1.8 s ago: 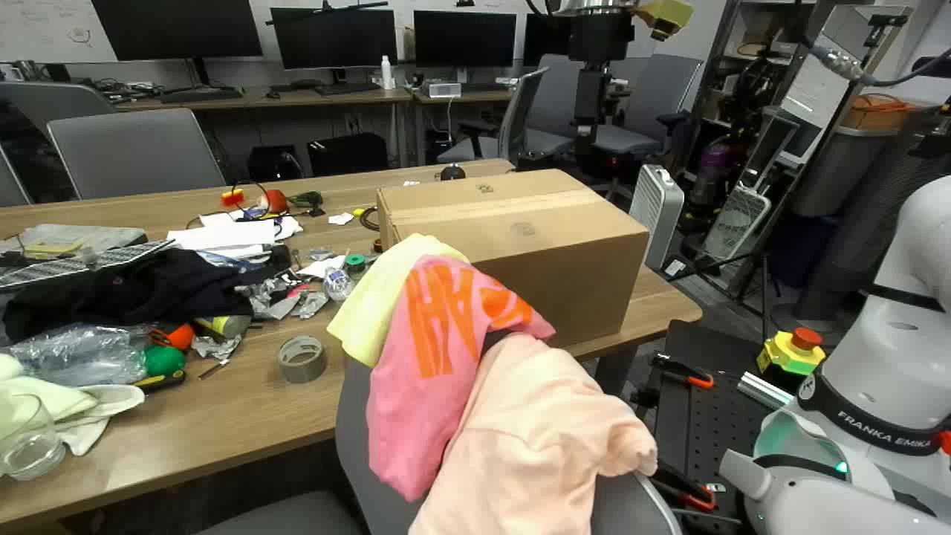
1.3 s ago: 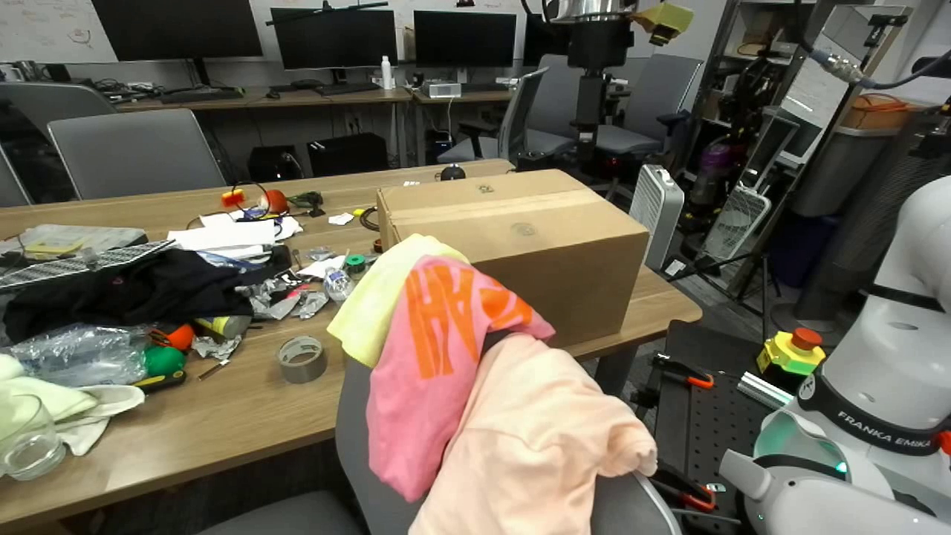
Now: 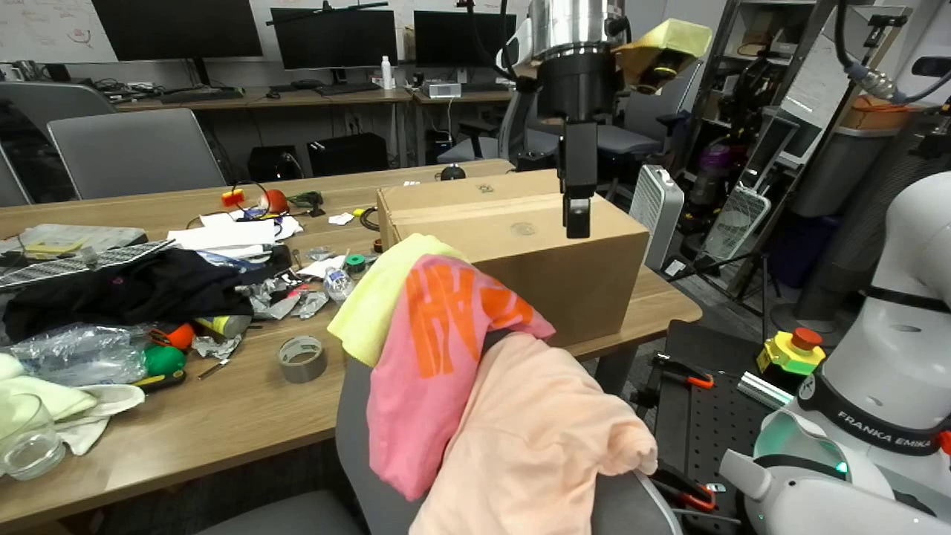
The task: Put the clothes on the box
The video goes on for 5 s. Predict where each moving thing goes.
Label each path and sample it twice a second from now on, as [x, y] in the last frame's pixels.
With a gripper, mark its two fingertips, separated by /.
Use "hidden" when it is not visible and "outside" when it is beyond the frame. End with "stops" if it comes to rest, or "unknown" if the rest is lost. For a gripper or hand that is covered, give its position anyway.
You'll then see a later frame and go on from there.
peach shirt: [526, 443] [526, 443] [526, 443] [526, 443] [527, 444] [528, 445] [527, 445] [522, 443] [508, 436] [498, 411] [507, 353]
gripper: [573, 226]/[580, 238] [578, 262]/[589, 292] [608, 285]/[630, 326] [606, 316]/[637, 370] [582, 350]/[615, 420] [577, 360]/[610, 436] [568, 373]/[597, 448] [561, 389]/[575, 429] [540, 392]/[542, 398] [519, 330]/[520, 335] [531, 238]/[534, 243]

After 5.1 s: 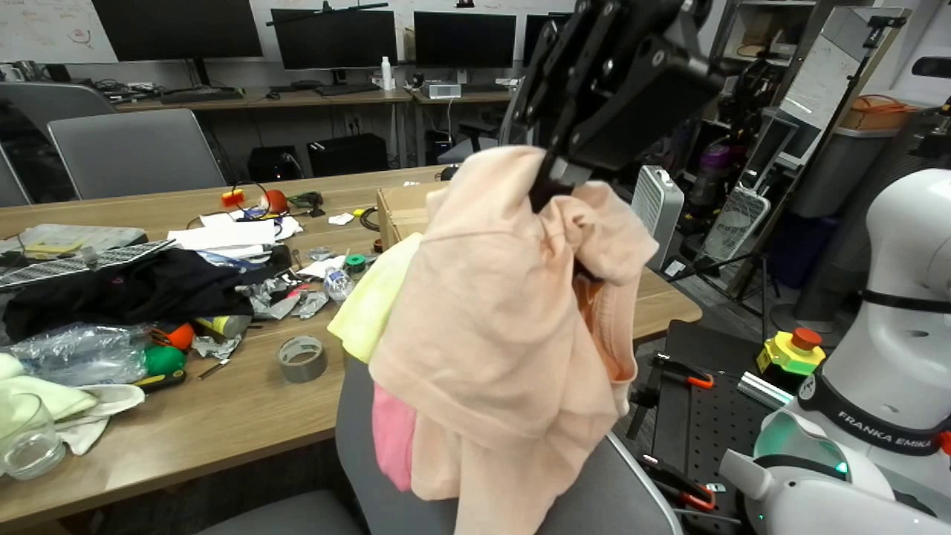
peach shirt: [510, 328] [493, 227] [491, 138] [518, 71] [538, 60] [539, 80] [537, 104] [533, 169] [532, 183] stops
gripper: [533, 207]/[536, 212] [532, 47]/[536, 51] outside outside outside outside outside outside [548, 36]/[495, 50] [555, 97]/[511, 115] [546, 173]/[527, 208]

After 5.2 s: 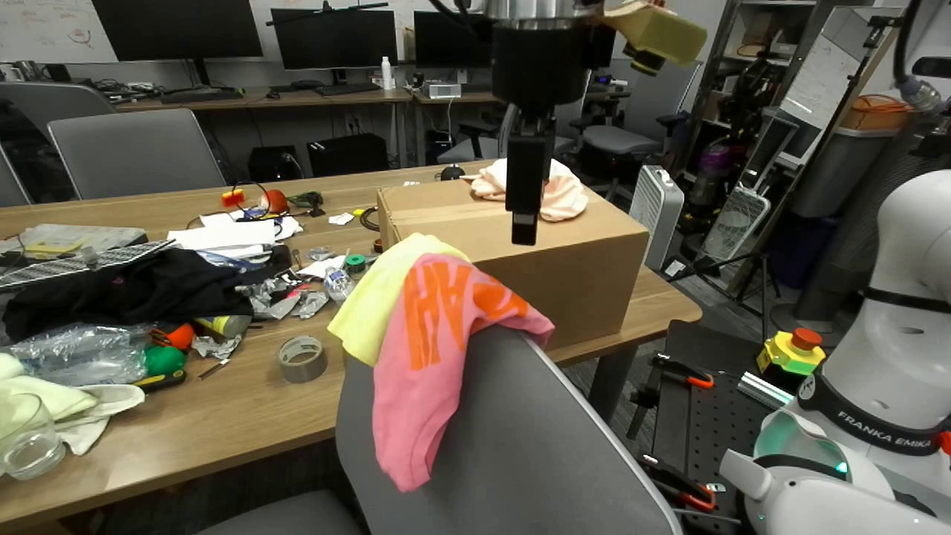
pink shirt with orange print: [441, 358] [441, 358] [441, 358] [439, 360] [433, 347] [426, 326] [411, 259] [396, 174] [407, 111] [447, 77] [474, 134]
gripper: [532, 199]/[524, 242] [492, 241]/[499, 293] [471, 266]/[473, 322] [468, 280]/[471, 336] [468, 294]/[470, 328] [451, 286]/[451, 292] [431, 196]/[430, 202] [418, 110]/[416, 115] [424, 29]/[420, 32] [473, 8]/[468, 10] [497, 22]/[485, 25]

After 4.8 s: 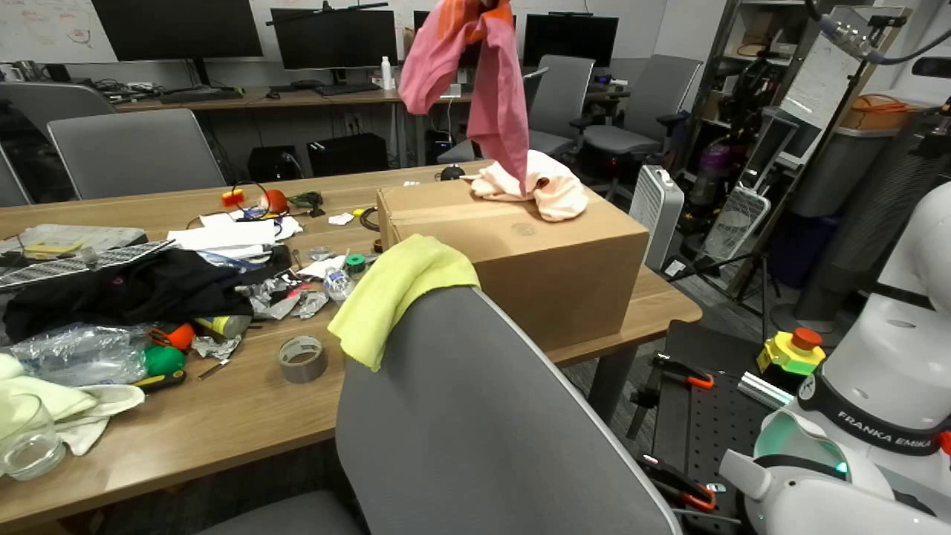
pink shirt with orange print: [473, 71] [475, 217] stops
yellow cloth: [397, 293] [397, 293] [397, 293] [397, 293] [397, 293] [397, 293] [397, 293] [397, 293] [396, 293] [399, 271] [408, 225]
gripper: [491, 18]/[486, 19] [505, 21]/[476, 28] [504, 49]/[460, 74] [477, 115]/[450, 151] [457, 177]/[449, 214] [448, 200]/[437, 236] [446, 223]/[433, 261] [450, 247]/[439, 287] [449, 249]/[443, 291] [447, 252]/[445, 274] [439, 235]/[438, 240]

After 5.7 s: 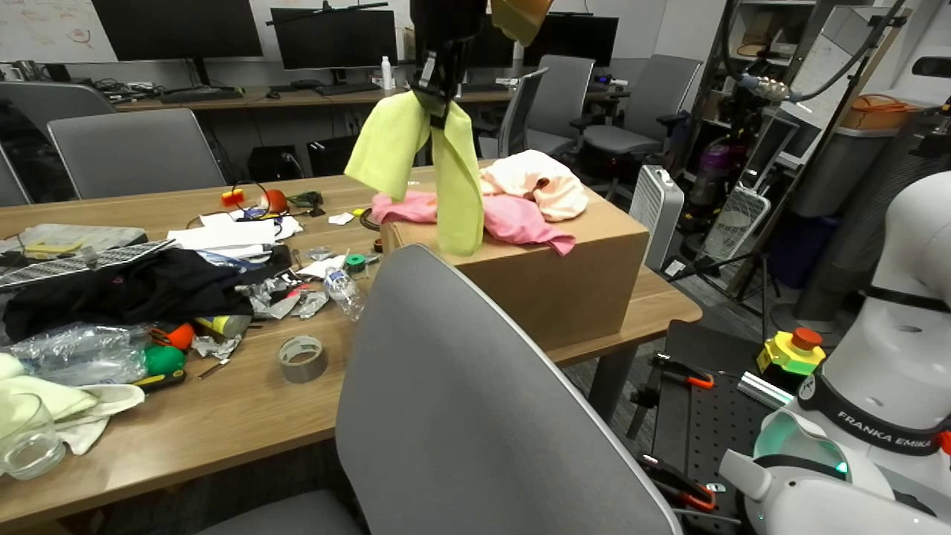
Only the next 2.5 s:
yellow cloth: [421, 163] [469, 112] [498, 120] [495, 187] stops
gripper: [443, 118]/[440, 123] [492, 70]/[487, 73] [523, 57]/[515, 60] [533, 68]/[500, 81] [562, 112]/[537, 136] [610, 121]/[607, 151]

